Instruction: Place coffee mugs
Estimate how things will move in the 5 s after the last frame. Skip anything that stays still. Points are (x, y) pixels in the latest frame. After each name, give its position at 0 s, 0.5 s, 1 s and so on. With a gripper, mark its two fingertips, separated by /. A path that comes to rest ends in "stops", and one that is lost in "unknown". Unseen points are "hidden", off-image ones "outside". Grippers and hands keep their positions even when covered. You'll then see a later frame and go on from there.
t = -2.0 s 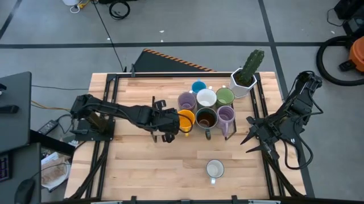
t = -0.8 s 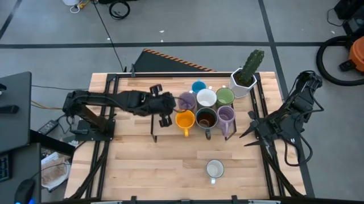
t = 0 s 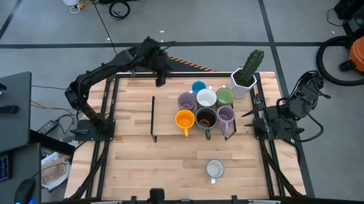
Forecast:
white mug with dark rim: (215, 170) (215, 170) (215, 170) (215, 170) (215, 170) (215, 170) (215, 170) (215, 170) (211, 171) (204, 172) (187, 164)
robot's left gripper: (173, 71)/(174, 75) (179, 64)/(180, 67) (181, 51)/(181, 53) (182, 60)/(182, 60) (182, 108)/(182, 108) (178, 148)/(178, 148) (178, 157)/(178, 163) (176, 160)/(175, 165) (175, 159)/(175, 165) (166, 161)/(165, 166) (170, 163)/(169, 169)
robot's right gripper: (243, 126)/(241, 118) (240, 119)/(239, 111) (235, 114)/(235, 107) (232, 120)/(231, 112) (230, 129)/(229, 121) (220, 149)/(218, 141) (215, 171)/(213, 164) (223, 179)/(222, 172) (220, 178)/(218, 173) (208, 178)/(207, 177) (191, 172)/(191, 171)

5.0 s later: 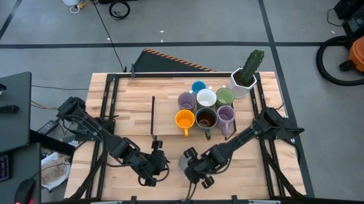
white mug with dark rim: (187, 164) (187, 162) (186, 164) (185, 164) (185, 164) (185, 164) (185, 164) (184, 163) (176, 157) (167, 145) (164, 131)
robot's left gripper: (170, 163)/(169, 169) (177, 161)/(175, 171) (183, 165)/(180, 175) (186, 168)/(184, 178) (186, 170)/(184, 177) (186, 167)/(185, 174) (185, 167)/(183, 173) (183, 171)/(183, 171) (174, 164)/(174, 164) (161, 153)/(160, 153) (161, 140)/(160, 140)
robot's right gripper: (191, 172)/(191, 171) (191, 170)/(190, 169) (191, 171)/(189, 168) (200, 171)/(198, 166) (212, 174)/(210, 169) (218, 173)/(218, 168) stops

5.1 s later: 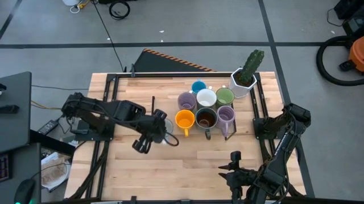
white mug with dark rim: (164, 129) (164, 126) (165, 124) stops
robot's left gripper: (160, 136)/(160, 137) (161, 128)/(161, 129) (162, 127)/(161, 129) (164, 124)/(160, 129) (166, 119)/(163, 127) (173, 84)/(173, 89) (178, 60)/(180, 62) (183, 64)/(185, 67) (183, 58)/(185, 62) (170, 56)/(172, 59) (159, 72)/(160, 75)
robot's right gripper: (219, 173)/(219, 168) (219, 173)/(219, 168) (219, 174)/(219, 169) (219, 174)/(219, 169) (220, 174)/(219, 168) (221, 171)/(221, 166) (221, 163)/(221, 159) (224, 156)/(224, 151) (226, 141)/(227, 136) (222, 99)/(223, 97) (210, 79)/(210, 78)

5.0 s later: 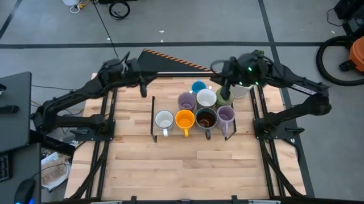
robot's left gripper: (159, 72)/(160, 75) (155, 91)/(155, 94) (154, 106)/(154, 109) (154, 118)/(154, 122) stops
robot's right gripper: (210, 79)/(210, 78) (201, 70)/(202, 69) (199, 74)/(200, 73) (198, 76)/(202, 73) (198, 76)/(202, 73) (196, 80)/(200, 77) (196, 82)/(200, 80) (197, 87)/(200, 85) (197, 90)/(200, 87) (197, 89)/(197, 89) (196, 89)/(196, 89)

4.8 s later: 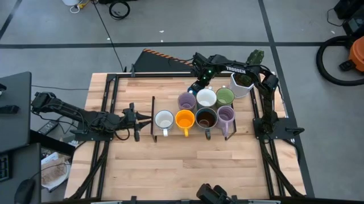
blue mug: (195, 92) (188, 90) (183, 80) (180, 75) (176, 78) (173, 87) (173, 88) (175, 83) (171, 85) (168, 88) (167, 93)
robot's left gripper: (153, 118)/(153, 121) (153, 118)/(153, 121) (153, 118)/(153, 121) (153, 118)/(153, 121) (153, 118)/(153, 121) (153, 117)/(153, 120) (149, 108)/(151, 111) (146, 96)/(148, 100) (149, 85)/(153, 94) (149, 88)/(153, 98) (149, 90)/(152, 99)
robot's right gripper: (197, 90)/(197, 90) (191, 85)/(191, 85) (186, 75)/(186, 75) (184, 70)/(184, 69) (180, 71)/(180, 71) (176, 79)/(176, 79) (176, 81)/(176, 81) (178, 75)/(179, 75) (178, 74)/(178, 74) (169, 83)/(169, 83) (166, 88)/(166, 88)

